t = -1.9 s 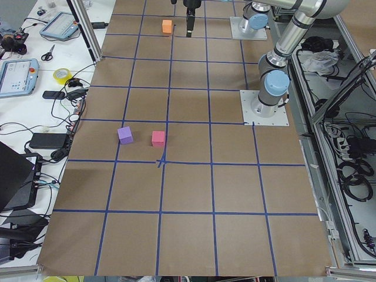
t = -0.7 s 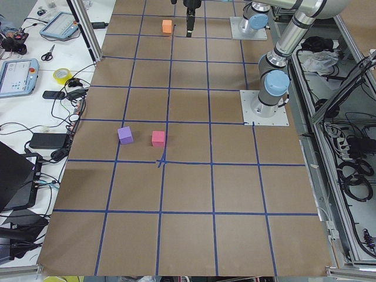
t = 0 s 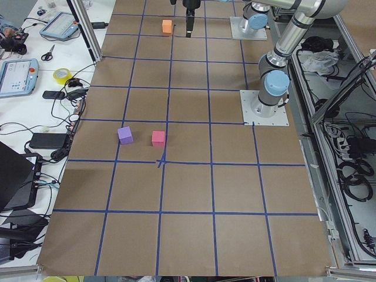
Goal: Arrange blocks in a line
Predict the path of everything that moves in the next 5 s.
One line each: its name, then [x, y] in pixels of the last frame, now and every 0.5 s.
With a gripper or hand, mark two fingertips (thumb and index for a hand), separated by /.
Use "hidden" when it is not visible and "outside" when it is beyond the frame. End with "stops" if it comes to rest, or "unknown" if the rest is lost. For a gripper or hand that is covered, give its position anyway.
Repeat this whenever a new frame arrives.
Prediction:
orange block: [167, 26] [167, 26] [167, 26] [167, 26] [166, 26] [164, 24] [162, 22] [157, 31] [154, 42] [156, 54] [158, 63]
robot's left gripper: [188, 38]/[188, 28] [184, 39]/[184, 28] [177, 38]/[177, 27] [177, 38]/[178, 27] [178, 37]/[179, 26] [179, 37]/[179, 26] [179, 37]/[179, 26] [179, 37]/[179, 26] [178, 38]/[179, 27] [177, 42]/[178, 30] [176, 43]/[177, 32]
robot's right gripper: outside outside [164, 11]/[166, 3] [162, 21]/[164, 14] [164, 29]/[165, 21] [168, 33]/[169, 26] [164, 28]/[164, 23] [156, 28]/[158, 23] [153, 48]/[155, 43] [156, 63]/[158, 58] [158, 67]/[160, 59]

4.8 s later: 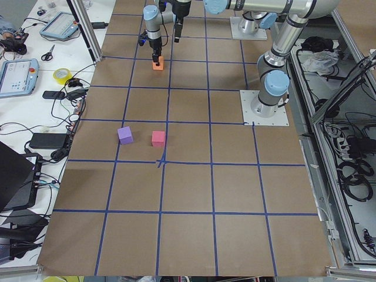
orange block: [158, 63] [158, 63] [158, 63] [158, 63] [158, 63] [158, 63] [158, 63] [155, 62] [152, 61] [148, 63] [143, 85]
human hand: [8, 37]/[11, 37] [11, 28]/[15, 29] [15, 19]/[19, 21] [19, 10]/[23, 13] [26, 11]/[31, 14] [26, 9]/[31, 12] [25, 7]/[30, 10] [27, 7]/[32, 10] [30, 7]/[34, 10] stops
robot's left gripper: [176, 43]/[177, 31] [177, 43]/[178, 32] [171, 52]/[172, 40] [156, 62]/[157, 51] [147, 60]/[148, 49] [146, 63]/[148, 53] [153, 67]/[155, 57] [157, 71]/[158, 62] [156, 67]/[156, 61] [144, 67]/[144, 61] [133, 89]/[134, 82]
robot's right gripper: [158, 66]/[160, 61] [157, 58]/[160, 50] [159, 28]/[162, 21] [169, 9]/outside [177, 4]/outside outside outside stops

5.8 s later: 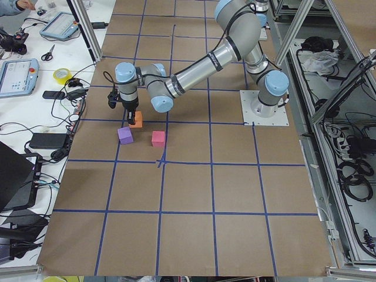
orange block: [136, 119] [140, 128] [141, 132] [142, 135] [143, 137] [142, 137] stops
human hand: [31, 6]/[35, 9] [36, 9]/[41, 13] [37, 10]/[42, 13] [38, 11]/[43, 14] [39, 12]/[44, 15] [36, 15]/[41, 19] [22, 25]/[26, 26] [8, 35]/[11, 34] outside outside outside
robot's left gripper: [133, 124]/[134, 117] [138, 132]/[138, 125] [139, 137]/[140, 130] [139, 141]/[140, 134] [140, 141]/[141, 134] [138, 142]/[140, 134] [138, 142]/[139, 134] [137, 143]/[139, 135] [137, 145]/[139, 133] [135, 140]/[138, 125] [145, 113]/[148, 98]

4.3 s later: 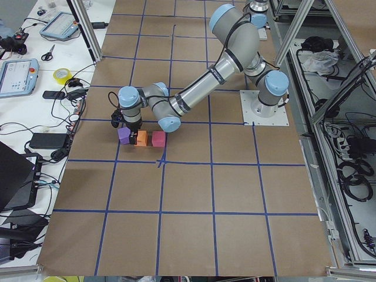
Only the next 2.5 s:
robot's left gripper: [135, 144]/[138, 130] [138, 127]/[142, 112] [157, 88]/[157, 74] [170, 44]/[168, 32] [176, 35]/[177, 25] [174, 36]/[176, 26]

